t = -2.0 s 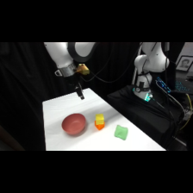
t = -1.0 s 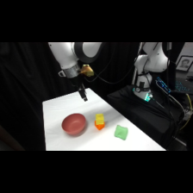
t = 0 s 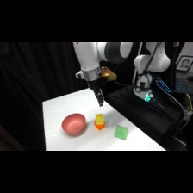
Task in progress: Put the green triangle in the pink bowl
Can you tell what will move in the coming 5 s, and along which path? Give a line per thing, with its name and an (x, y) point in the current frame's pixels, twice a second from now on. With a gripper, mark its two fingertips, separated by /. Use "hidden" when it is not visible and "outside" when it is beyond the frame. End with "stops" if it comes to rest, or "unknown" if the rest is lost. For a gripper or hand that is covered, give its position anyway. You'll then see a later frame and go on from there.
robot gripper: (101, 106)/(97, 98) (111, 110)/(106, 101) (118, 115)/(112, 105) (123, 119)/(117, 109) (125, 122)/(119, 112) (125, 126)/(119, 116) (126, 130)/(120, 120) (125, 133)/(119, 122) (124, 135)/(119, 126) (122, 134)/(120, 130) (121, 132)/(119, 129)

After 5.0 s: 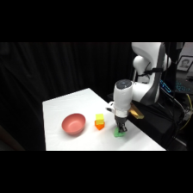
green bean bag: (120, 132) (118, 127) (117, 120) (111, 114) (102, 109) (90, 106) (81, 106) (74, 109) (72, 113) (72, 117) (74, 120)
robot gripper: (121, 132)/(119, 129) (118, 126)/(117, 124) (118, 120)/(116, 117) (112, 114)/(111, 111) (102, 109)/(102, 106) (90, 106)/(90, 103) (80, 106)/(81, 103) (73, 108)/(74, 106) (70, 113)/(71, 110) (71, 117)/(72, 114) (72, 120)/(73, 118)

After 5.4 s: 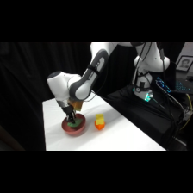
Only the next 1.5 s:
robot gripper: (74, 123)/(74, 120) (72, 126)/(76, 117) (71, 122)/(75, 113) (69, 118)/(74, 108)

